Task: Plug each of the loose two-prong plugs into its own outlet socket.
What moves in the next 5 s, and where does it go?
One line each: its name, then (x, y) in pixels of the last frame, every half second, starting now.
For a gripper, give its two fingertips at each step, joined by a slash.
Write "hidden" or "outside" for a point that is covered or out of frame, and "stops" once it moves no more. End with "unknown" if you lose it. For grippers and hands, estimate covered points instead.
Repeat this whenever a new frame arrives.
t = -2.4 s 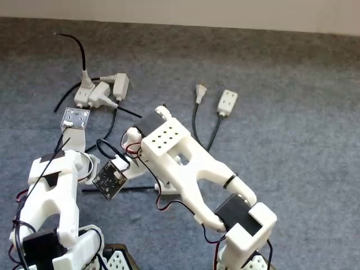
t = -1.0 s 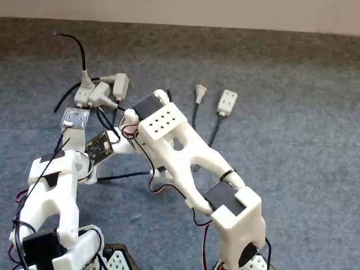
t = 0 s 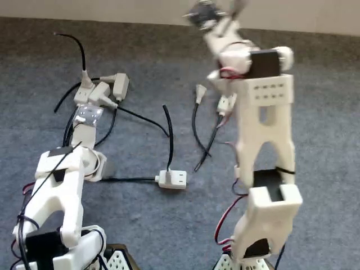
white outlet socket with black cord: (172, 179) (172, 179) (172, 179) (175, 177) (179, 173) (177, 168) (153, 145) hidden hidden (65, 94) (66, 94)
left gripper: (112, 174)/(79, 177) (133, 169)/(100, 161) (143, 196)/(124, 173) (158, 196)/(146, 172) (175, 187)/(168, 166) (171, 178)/(170, 162) (129, 142)/(122, 128) (51, 94)/(36, 89) (49, 100)/(34, 97) (80, 101)/(45, 97) (128, 104)/(98, 95)
right gripper: (220, 104)/(242, 94) (264, 115)/(284, 107) (252, 177)/(274, 170) (247, 201)/(273, 193) (247, 211)/(277, 202) (247, 213)/(275, 204) (246, 214)/(274, 205) (246, 214)/(274, 205) (246, 214)/(274, 205) (246, 215)/(274, 206) (249, 213)/(277, 207)

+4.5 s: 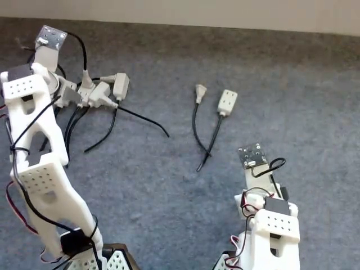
white outlet socket with black cord: (227, 103) (227, 103) (227, 103) (227, 103) hidden hidden (217, 107) (179, 142) (150, 180) (146, 193) (147, 194)
left gripper: (80, 101)/(45, 97) (128, 104)/(98, 95) (177, 106)/(150, 93) (212, 126)/(191, 108) (214, 140)/(201, 127) (205, 128)/(199, 120) (186, 114)/(184, 108) (144, 143)/(143, 137) (118, 192)/(116, 186) (104, 213)/(100, 196) (117, 214)/(111, 187)
right gripper: (246, 215)/(274, 206) (249, 213)/(277, 207) (251, 210)/(280, 208) (254, 208)/(283, 208) (253, 208)/(282, 208) stops

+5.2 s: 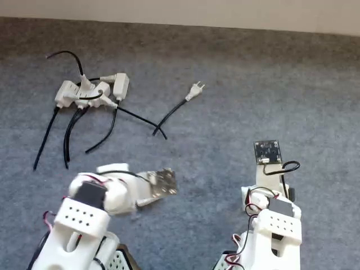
white outlet socket with black cord: (147, 195) hidden hidden (146, 174) hidden hidden hidden (150, 177) (159, 181) (169, 184) (168, 171)
left gripper: (129, 211)/(124, 183) (143, 210)/(138, 179) (144, 204)/(139, 173) (142, 200)/(141, 172) (147, 194)/(141, 170) (147, 191)/(135, 168) (146, 188)/(130, 166) (150, 188)/(133, 165) (158, 191)/(148, 166) (167, 195)/(163, 167) (155, 167)/(148, 143)

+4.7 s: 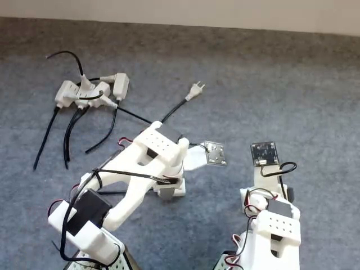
white outlet socket with black cord: (171, 188) (166, 164) (165, 160) (169, 167) (172, 173) (174, 165) (176, 154) (178, 153) (178, 154) (178, 155) hidden
left gripper: (166, 200)/(165, 170) (148, 153)/(138, 132) (137, 147)/(127, 128) (150, 170)/(143, 147) (162, 193)/(158, 166) (165, 184)/(161, 159) (166, 166)/(159, 145) (161, 151)/(153, 131) (175, 167)/(170, 146) (174, 170)/(169, 148) (173, 176)/(168, 151)

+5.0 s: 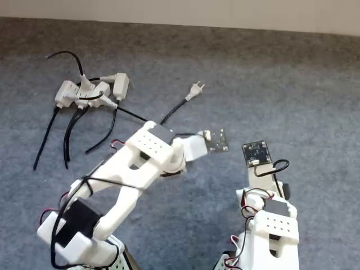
white outlet socket with black cord: hidden hidden (181, 155) (183, 162) (184, 167) (186, 179) (186, 176) hidden (186, 175) (184, 170) (184, 170)
left gripper: (173, 176)/(168, 151) (177, 172)/(172, 148) (181, 168)/(175, 146) (181, 169)/(175, 146) (181, 162)/(173, 140) (183, 183)/(178, 161) (178, 180)/(172, 156) (181, 204)/(183, 174) (179, 197)/(182, 166) (178, 193)/(179, 161) (175, 194)/(176, 162)

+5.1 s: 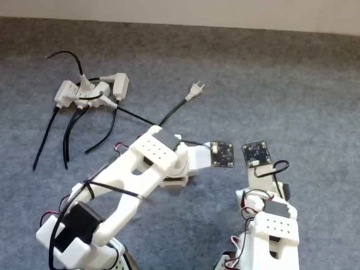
white outlet socket with black cord: (183, 170) hidden hidden (185, 182) (185, 182) (185, 184) (185, 185) (185, 181) (183, 178) (182, 175) (165, 183)
left gripper: (174, 194)/(175, 162) (177, 216)/(180, 182) (178, 203)/(179, 171) (180, 181)/(178, 151) (181, 183)/(178, 153) (180, 188)/(176, 157) (182, 192)/(177, 160) (182, 190)/(178, 160) (180, 188)/(177, 163) (178, 187)/(177, 165) (160, 194)/(160, 174)
right gripper: (247, 210)/(276, 204) (247, 210)/(275, 203) (246, 210)/(275, 202) (252, 206)/(282, 202) (267, 196)/(298, 200) (268, 187)/(303, 191) (269, 186)/(303, 189) (267, 187)/(301, 191) (267, 187)/(301, 191) (267, 187)/(301, 191) (259, 188)/(292, 188)

